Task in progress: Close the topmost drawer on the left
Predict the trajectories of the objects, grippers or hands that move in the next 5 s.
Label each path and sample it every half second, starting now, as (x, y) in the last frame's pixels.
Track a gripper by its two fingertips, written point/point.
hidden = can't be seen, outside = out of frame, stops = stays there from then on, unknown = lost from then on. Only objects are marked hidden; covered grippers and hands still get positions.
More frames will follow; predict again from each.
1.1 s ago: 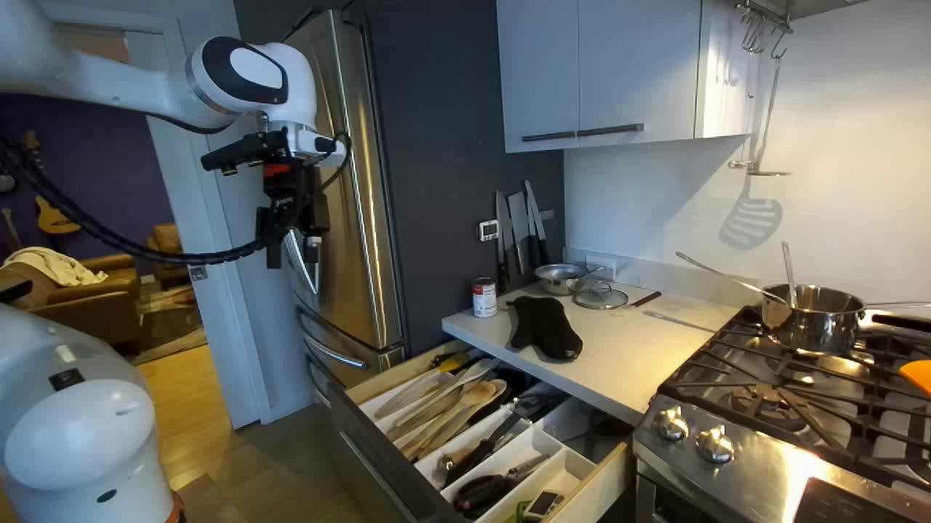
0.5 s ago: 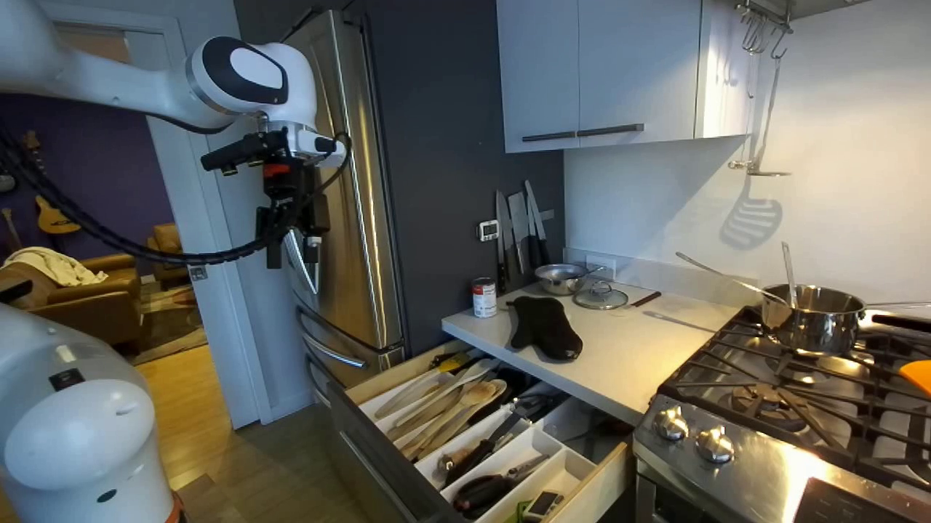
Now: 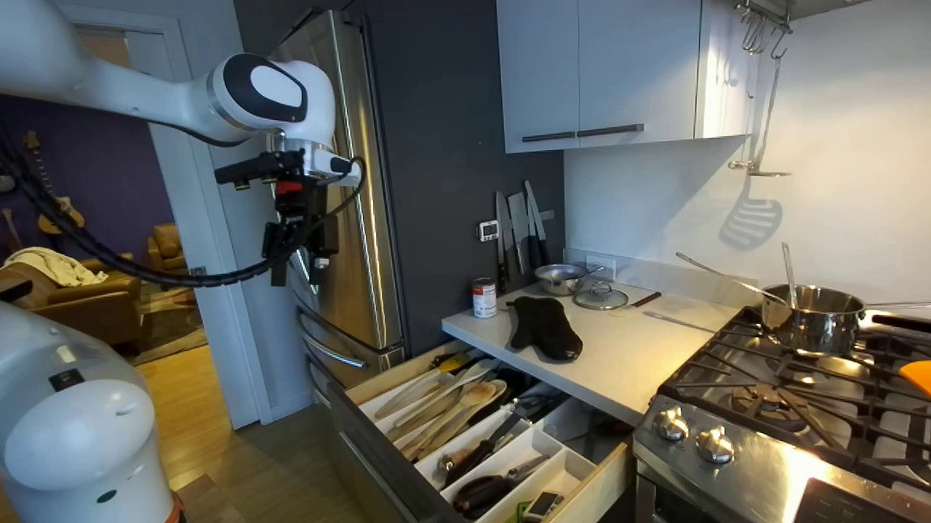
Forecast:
dark grey utensil drawer: (468, 447) (468, 447) (468, 447) (468, 447) (468, 447) (468, 447) (468, 447) (471, 447) (482, 443) (500, 439) (515, 435)
gripper: (318, 284)/(282, 286) (347, 357)/(309, 353) (380, 431)/(347, 415) (399, 491)/(368, 463) (400, 492)/(370, 464) (403, 506)/(374, 477) (416, 517)/(391, 484) (429, 522)/(403, 489) (457, 511)/(429, 482) (490, 486)/(461, 460) (519, 467)/(489, 443)

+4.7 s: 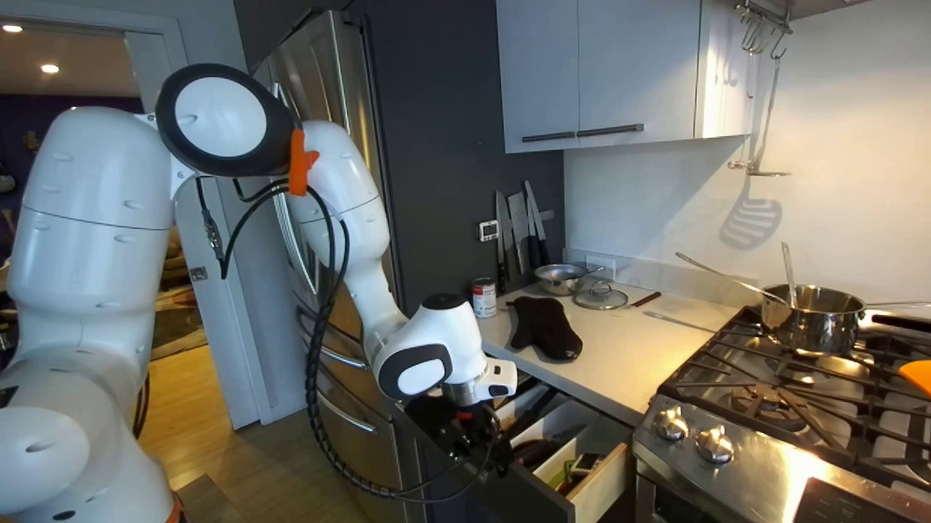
dark grey utensil drawer: (508, 437) (521, 433) (531, 429) (536, 427) (541, 424) (544, 423) (547, 422) stops
gripper: (503, 474)/(474, 449) (532, 466)/(502, 442) (556, 463)/(526, 439) (572, 454)/(542, 431) (576, 449)/(547, 426) (577, 445)/(548, 424) (585, 438)/(554, 418) (596, 426)/(566, 406) (594, 426)/(564, 406) (585, 424)/(555, 401) (558, 429)/(530, 404)

